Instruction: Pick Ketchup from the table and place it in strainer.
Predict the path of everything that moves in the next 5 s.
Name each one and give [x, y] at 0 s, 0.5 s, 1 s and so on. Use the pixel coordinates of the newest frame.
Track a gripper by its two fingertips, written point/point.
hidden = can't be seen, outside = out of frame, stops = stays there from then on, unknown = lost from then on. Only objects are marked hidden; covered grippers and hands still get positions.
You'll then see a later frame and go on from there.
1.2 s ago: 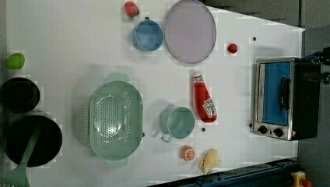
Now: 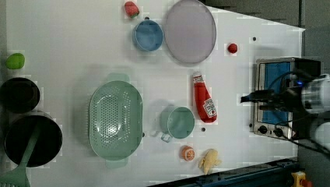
red ketchup bottle: [204, 100] [204, 100] [204, 100] [204, 100] [205, 99] [225, 100] [204, 105] [184, 109] [160, 113] [130, 117] [108, 120]
black robot gripper: [241, 100]/[259, 107] [224, 103]/[241, 107] [207, 106]/[222, 106] [200, 106]/[212, 105] [199, 104]/[208, 104] [218, 108]/[227, 107] [198, 115]/[207, 114] [177, 122]/[187, 121] [156, 126]/[168, 125] [135, 127]/[149, 127] [119, 128]/[134, 128]

